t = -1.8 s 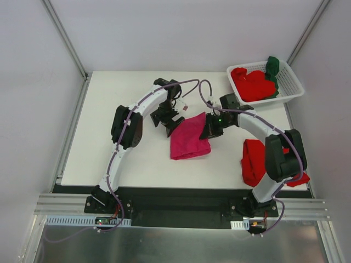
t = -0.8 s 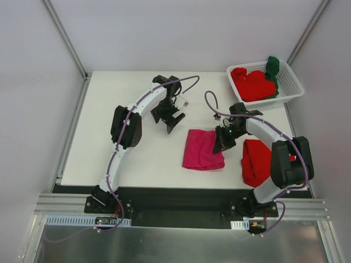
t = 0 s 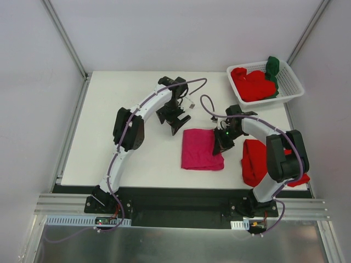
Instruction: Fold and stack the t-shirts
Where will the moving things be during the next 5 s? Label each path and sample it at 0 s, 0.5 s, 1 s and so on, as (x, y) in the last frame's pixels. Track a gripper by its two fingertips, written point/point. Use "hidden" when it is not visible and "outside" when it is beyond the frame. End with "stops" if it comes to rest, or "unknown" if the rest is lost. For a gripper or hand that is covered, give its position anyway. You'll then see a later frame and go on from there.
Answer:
folded magenta t-shirt: (201, 150) (202, 150) (203, 149) (202, 146) (200, 143) (197, 138) (194, 134) (193, 135) stops
robot's left gripper: (163, 124)/(174, 135) (172, 127)/(183, 138) (175, 145)/(188, 147) (178, 133)/(191, 131) (177, 134)/(189, 134) (128, 115)/(142, 112) (126, 115)/(140, 114) (135, 115)/(149, 115) (155, 117)/(167, 120) (161, 115)/(173, 122) (164, 115)/(177, 122)
robot's right gripper: (214, 154)/(214, 154) (215, 155)/(215, 155) (216, 152)/(216, 152) (214, 149)/(215, 149) (213, 143)/(214, 143) (213, 131)/(213, 131) (201, 126)/(201, 126) (200, 127)/(206, 114) (212, 136)/(225, 131) (205, 136)/(216, 141) (209, 123)/(218, 131)

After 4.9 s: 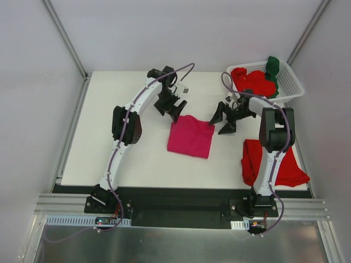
folded magenta t-shirt: (191, 136) (191, 136) (191, 136) (190, 136) (189, 136) (188, 137) (187, 140) (184, 142) (183, 142) (195, 147) (215, 156)
robot's left gripper: (164, 115)/(176, 122) (164, 117)/(176, 120) (167, 118)/(179, 121) (168, 118)/(180, 121) (170, 120)/(182, 123) (172, 122)/(184, 124) (176, 127)/(187, 129) stops
robot's right gripper: (209, 125)/(218, 133) (206, 122)/(214, 132) (201, 124)/(210, 133) (205, 121)/(215, 129) (198, 118)/(206, 126) (197, 123)/(205, 131) (195, 126)/(202, 135) (194, 133)/(198, 137) (198, 136)/(199, 137) (207, 136)/(207, 136) (226, 145)/(226, 145)

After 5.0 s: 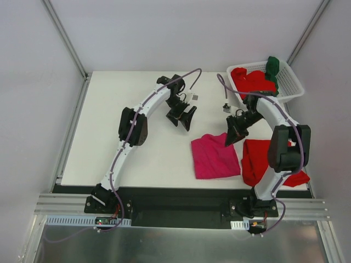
folded magenta t-shirt: (216, 157) (233, 152) (245, 149) (252, 151) (258, 153) (263, 154) (264, 151) (263, 152) stops
folded red t-shirt: (271, 164) (272, 164) (273, 165) (276, 167) (278, 168) stops
robot's left gripper: (178, 126)/(189, 130) (181, 127)/(192, 132) (181, 126)/(192, 132) (181, 126)/(192, 131) (181, 126)/(192, 131) (181, 126)/(192, 132) (182, 126)/(193, 132) (207, 138)/(217, 142) (217, 140)/(227, 139) (212, 136)/(221, 134) (199, 122)/(209, 122)
robot's right gripper: (226, 145)/(226, 145) (245, 141)/(245, 141) (257, 134)/(257, 134) (266, 142)/(266, 142) (279, 148)/(280, 148) (282, 149)/(282, 149) (280, 140)/(280, 140) (275, 145)/(275, 145) (273, 146)/(274, 146) (270, 145)/(282, 142) (281, 156)/(296, 150)

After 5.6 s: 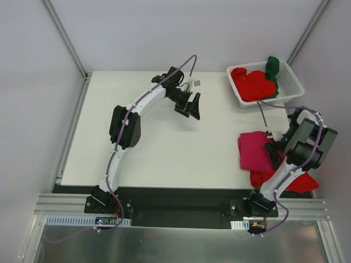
folded magenta t-shirt: (261, 152) (250, 144) (239, 137) (225, 135) (225, 135) (224, 134) (223, 133) (217, 127) (192, 119) (177, 116) (177, 115)
folded red t-shirt: (280, 169) (269, 159) (258, 149) (248, 144) (248, 144) (247, 144) (246, 143) (238, 139) (209, 134) (189, 135) (188, 135)
robot's left gripper: (190, 116)/(200, 118) (182, 107)/(193, 112) (178, 106)/(190, 112) (179, 104)/(191, 112) (179, 104)/(191, 112) (180, 104)/(191, 112) (182, 106)/(194, 114) (179, 105)/(191, 114) (149, 87)/(164, 96) (143, 91)/(158, 101) (145, 92)/(160, 102)
robot's right gripper: (275, 171)/(289, 168) (271, 169)/(284, 168) (248, 145)/(259, 142) (235, 140)/(245, 134) (249, 140)/(262, 130) (237, 147)/(250, 142) (236, 149)/(249, 141) (225, 141)/(239, 136) (195, 134)/(209, 131) (174, 135)/(189, 132) (189, 132)/(204, 125)

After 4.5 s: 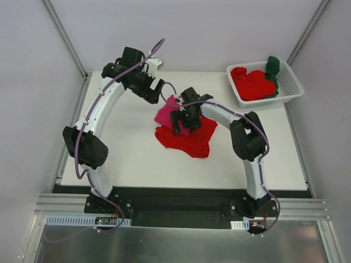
folded magenta t-shirt: (176, 116) (177, 115) (177, 115) (179, 115) (179, 115) (178, 115) (176, 115) (169, 119) (166, 121) stops
robot's left gripper: (143, 91)/(158, 101) (146, 92)/(160, 102) (147, 94)/(162, 104) (153, 99)/(166, 107) (158, 100)/(171, 110) (158, 101)/(171, 111) (142, 93)/(157, 101) (138, 93)/(153, 100) (128, 106)/(143, 110) (133, 111)/(148, 111) (140, 124)/(153, 121)
robot's right gripper: (175, 135)/(189, 132) (190, 131)/(205, 124) (186, 124)/(201, 120) (193, 120)/(208, 122) (184, 118)/(198, 123) (183, 122)/(198, 125) (186, 126)/(200, 120) (182, 130)/(195, 123) (175, 131)/(188, 123) (175, 124)/(188, 118) (179, 122)/(192, 120)

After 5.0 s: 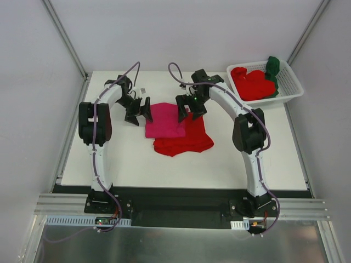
robot's left gripper: (140, 124)/(153, 121) (144, 123)/(156, 118) (154, 128)/(166, 122) (154, 129)/(164, 123) stops
robot's right gripper: (179, 122)/(192, 120) (175, 126)/(188, 125) (174, 127)/(187, 127) (169, 131)/(181, 131) (178, 128)/(191, 125) (173, 126)/(187, 123) (169, 125)/(181, 125) (167, 124)/(178, 125) (169, 127)/(181, 127) (168, 124)/(180, 123) (171, 127)/(183, 124)

